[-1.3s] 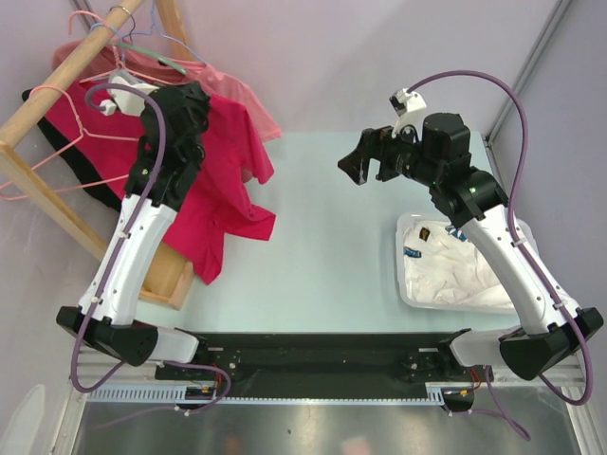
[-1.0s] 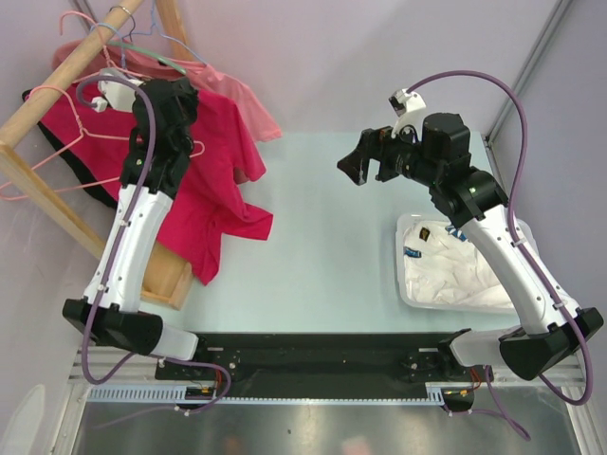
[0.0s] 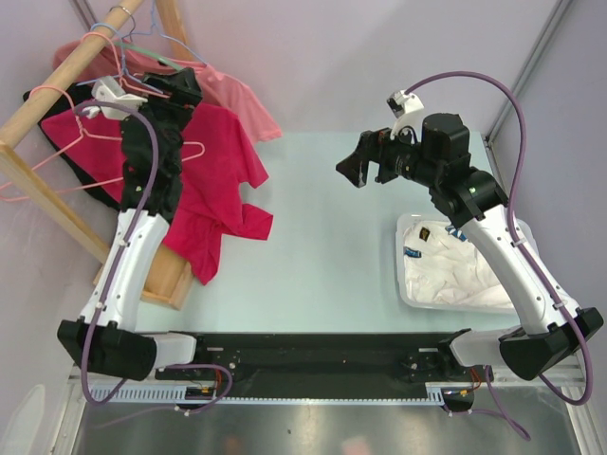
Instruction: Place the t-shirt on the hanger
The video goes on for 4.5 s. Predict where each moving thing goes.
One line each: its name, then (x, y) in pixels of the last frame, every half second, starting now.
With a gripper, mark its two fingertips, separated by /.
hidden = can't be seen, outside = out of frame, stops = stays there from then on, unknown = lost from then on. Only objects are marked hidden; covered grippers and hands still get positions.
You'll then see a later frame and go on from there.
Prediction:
red t-shirt: (168, 173) (168, 173) (168, 173) (166, 171) (163, 169) (157, 166) (149, 163) (146, 164) (146, 166) (151, 164)
robot's left gripper: (170, 97)/(188, 69) (191, 101)/(233, 125) (234, 236)/(228, 269) (230, 237)/(214, 263) (239, 212)/(232, 222) (220, 208)/(220, 208) (153, 211)/(146, 233) (228, 205)/(220, 239) (286, 190)/(302, 220) unknown
robot's right gripper: (338, 165)/(367, 155) (340, 170)/(368, 158) (347, 198)/(374, 183) (359, 196)/(386, 184) (365, 195)/(392, 186) (368, 195)/(394, 187) (367, 196)/(392, 188) (371, 205)/(396, 193) (399, 219)/(427, 210) unknown

